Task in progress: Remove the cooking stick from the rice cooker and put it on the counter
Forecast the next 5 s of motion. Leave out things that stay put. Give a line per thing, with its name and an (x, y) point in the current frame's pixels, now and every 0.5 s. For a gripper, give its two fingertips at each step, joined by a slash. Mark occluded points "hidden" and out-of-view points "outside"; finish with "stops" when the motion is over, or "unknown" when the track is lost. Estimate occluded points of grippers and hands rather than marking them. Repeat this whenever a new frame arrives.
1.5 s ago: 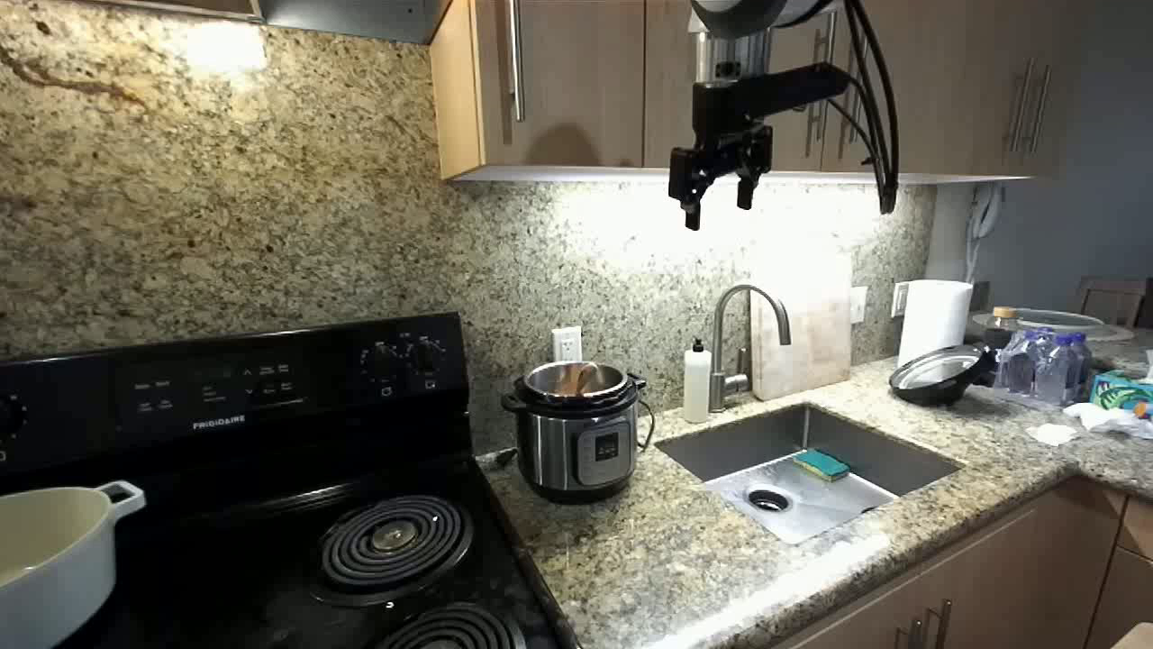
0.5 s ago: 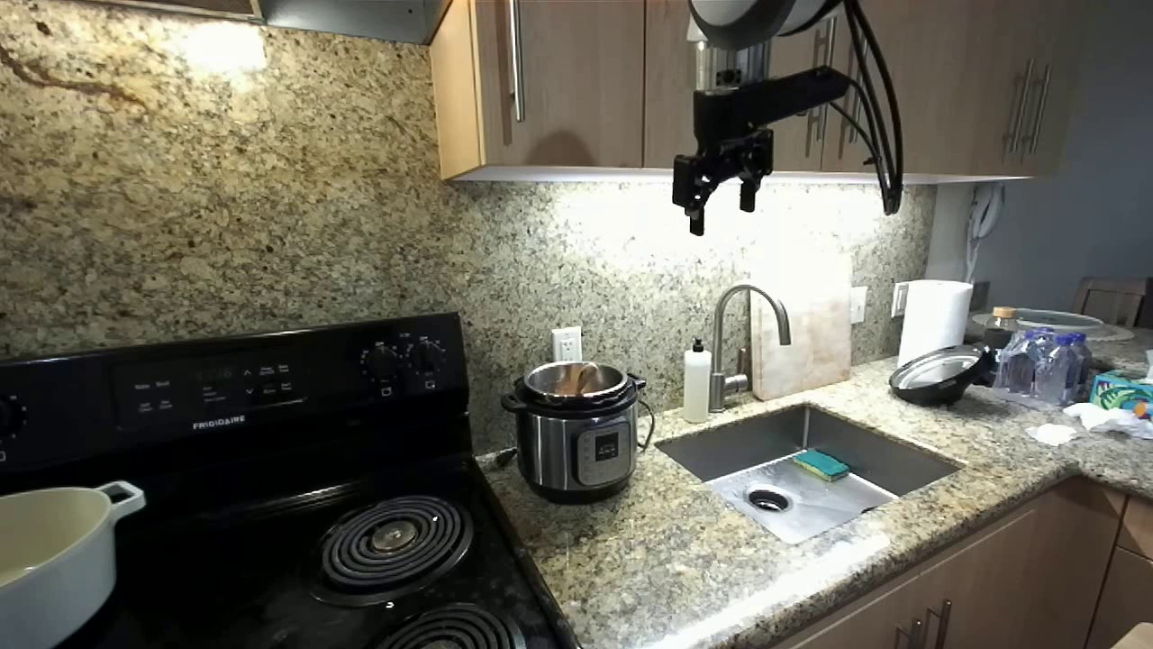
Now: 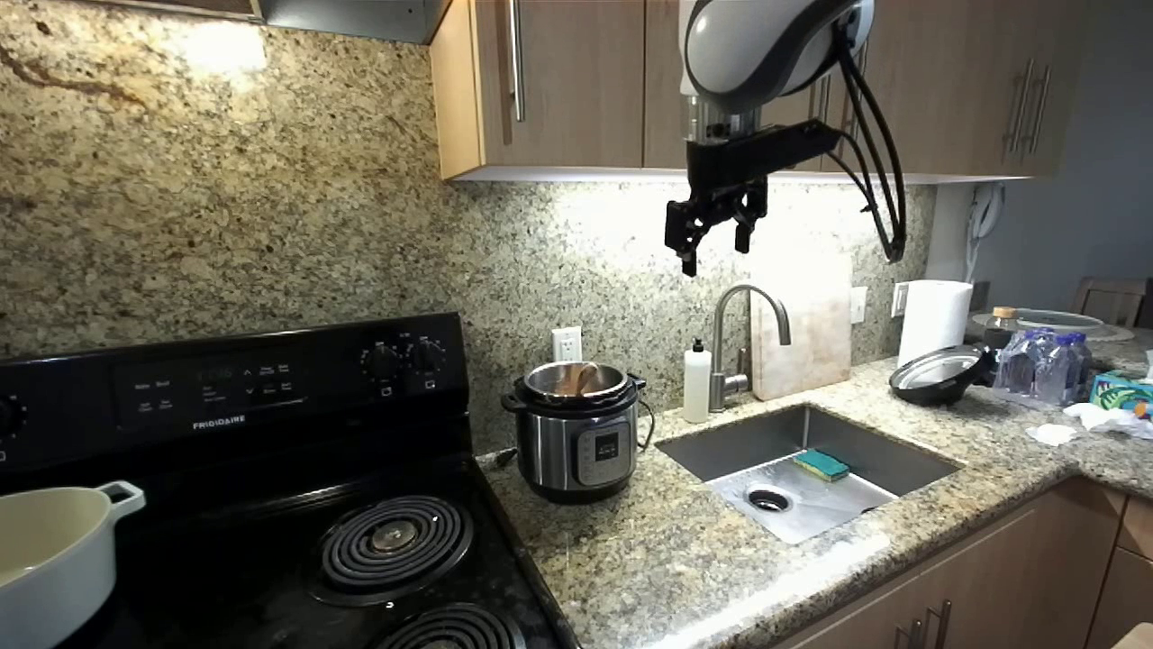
gripper: (741, 253)/(692, 274) (695, 289)/(643, 303) (694, 291)/(642, 305) (666, 339)/(611, 356) (648, 365)/(591, 386) (655, 370)/(598, 394) (645, 359)/(587, 375) (633, 343)/(574, 353) (633, 333)/(575, 340) (616, 409)/(557, 409) (627, 364)/(572, 362)

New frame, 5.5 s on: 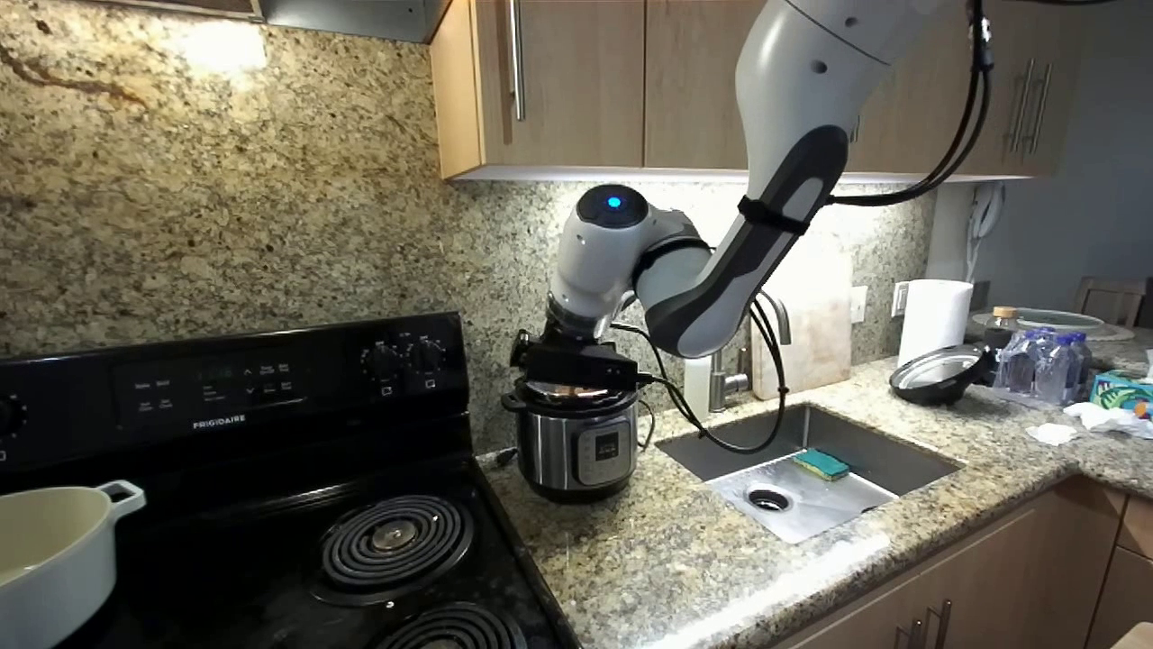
wooden spatula: (573, 388) (573, 388) (573, 388) (573, 388) (572, 387) (570, 382) (569, 364) (572, 337) (587, 346) (622, 365) (663, 346)
gripper: (583, 385)/(529, 378) (590, 380)/(538, 378) (597, 375)/(549, 378) (587, 378)/(563, 380) (582, 379)/(568, 380) (580, 375)/(565, 376) (574, 362)/(559, 363) (585, 325)/(569, 327) (609, 320)/(592, 321) (653, 336)/(636, 337) (691, 320)/(673, 321)

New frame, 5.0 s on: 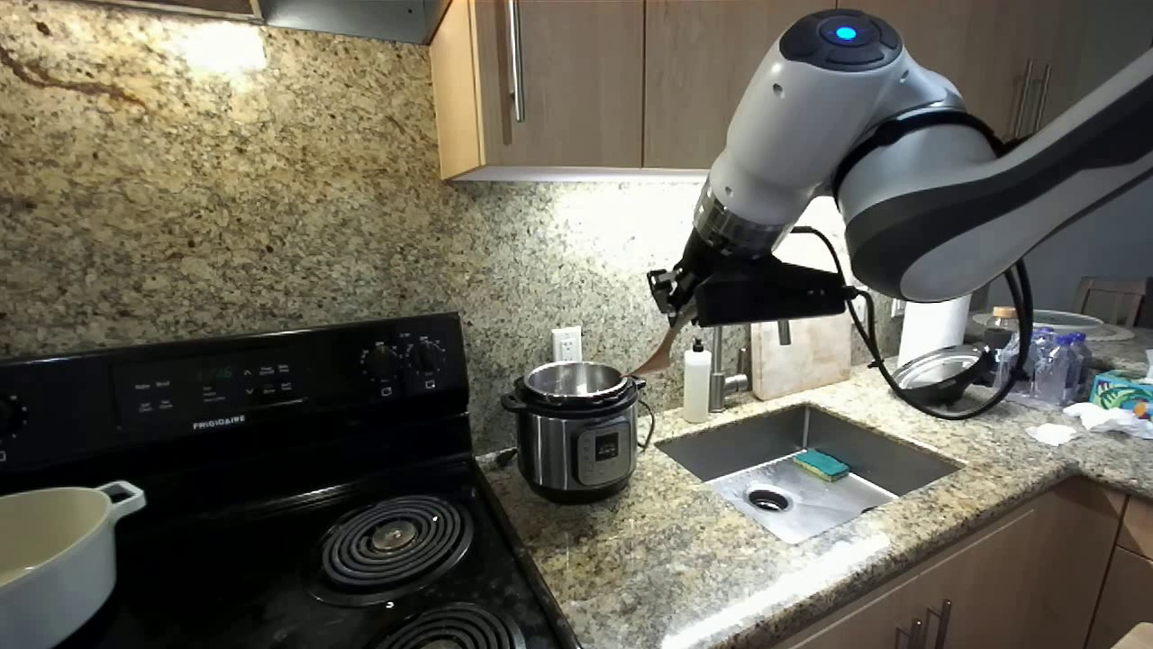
wooden spatula: (663, 346) (675, 418) (709, 472) (715, 459) (679, 467) (653, 479) (644, 492) (654, 506) (661, 524) (662, 551) (662, 565)
gripper: (691, 320)/(673, 321) (694, 393)/(676, 396) (722, 446)/(704, 450) (720, 437)/(701, 437) (689, 479)/(672, 477) (646, 472)/(630, 469) (622, 507)/(605, 504) (641, 537)/(624, 533) (643, 570)/(625, 566) (653, 635)/(634, 631) (654, 647)/(636, 643)

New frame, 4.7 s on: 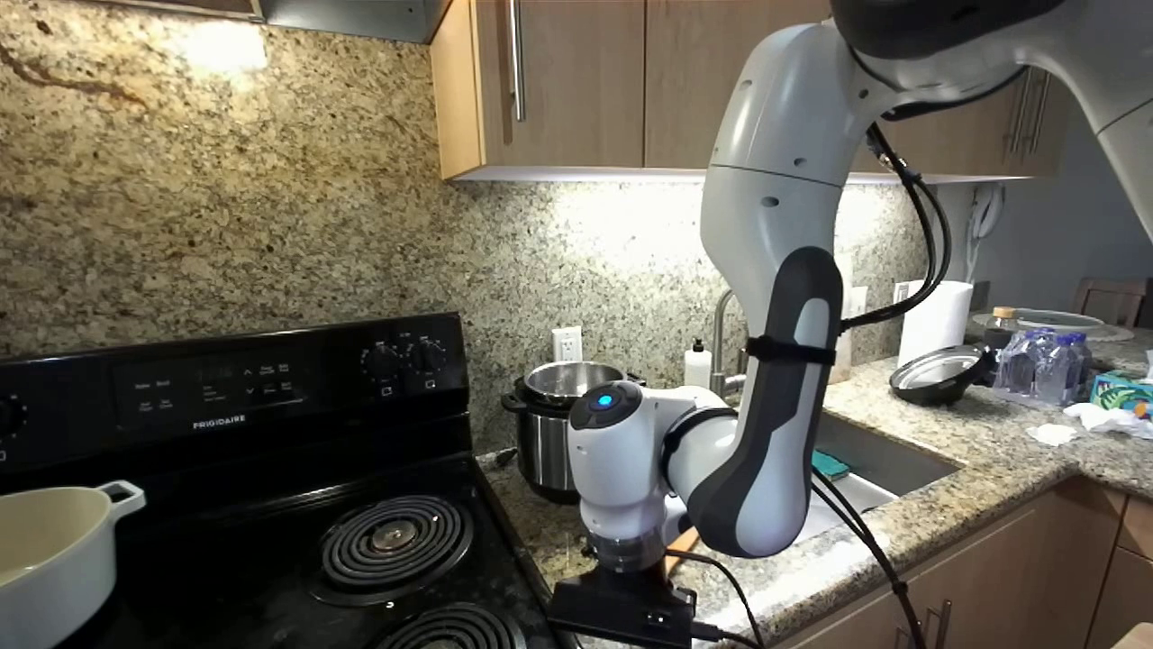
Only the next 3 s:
gripper: (654, 647)/(635, 643) outside/(632, 644) (658, 641)/(602, 627) (642, 531)/(575, 520) (638, 450)/(571, 448) (656, 478)/(597, 490) (687, 541)/(637, 579)

